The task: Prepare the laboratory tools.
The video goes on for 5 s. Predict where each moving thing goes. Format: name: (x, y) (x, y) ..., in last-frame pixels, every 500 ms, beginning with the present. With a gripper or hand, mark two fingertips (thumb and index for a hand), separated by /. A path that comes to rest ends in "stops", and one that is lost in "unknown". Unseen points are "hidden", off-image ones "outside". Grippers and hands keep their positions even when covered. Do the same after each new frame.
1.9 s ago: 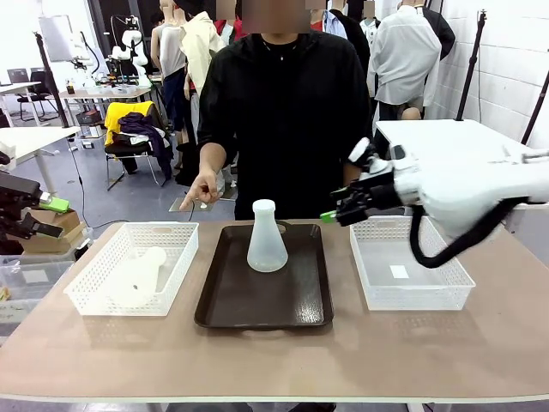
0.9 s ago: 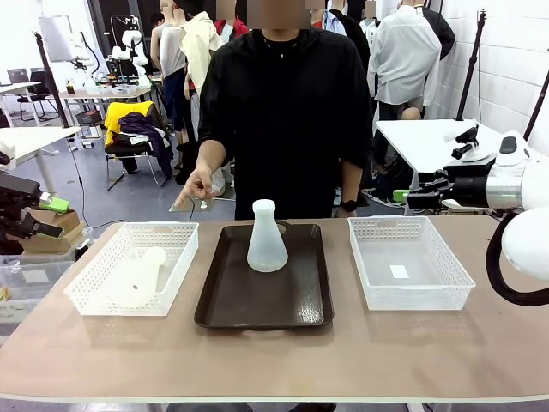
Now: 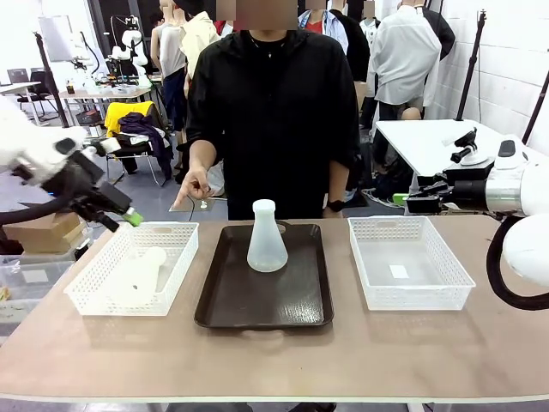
robot's left gripper: (139, 224)/(118, 228) (148, 234)/(119, 230) (154, 245)/(124, 242) (165, 252)/(135, 248) (174, 255)/(144, 252) (173, 259)/(143, 256) (170, 259)/(144, 256) (165, 260)/(146, 258) stops

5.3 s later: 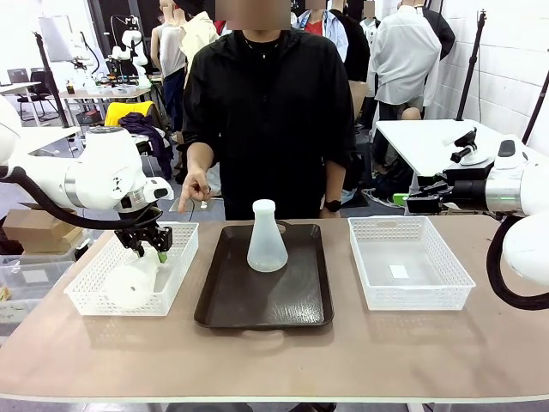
large translucent conical flask: (134, 278) (134, 278) (134, 278) (134, 278) (134, 278) (140, 263) (140, 248) (149, 228) (150, 214) (150, 232) (148, 233)
hand on the left: (206, 193)/(179, 212) (247, 153)/(231, 155) (269, 191)/(259, 202) (273, 190)/(260, 201) (268, 188)/(257, 201) (264, 186)/(256, 202) stops
robot's left gripper: (164, 261)/(145, 259) (164, 261)/(145, 259) (164, 261)/(145, 259) (164, 261)/(145, 259) (164, 261)/(145, 259) (169, 237)/(152, 234) (162, 217)/(145, 214) (172, 192)/(158, 188) (172, 172)/(169, 165) (156, 191)/(171, 180) (156, 192)/(172, 181)

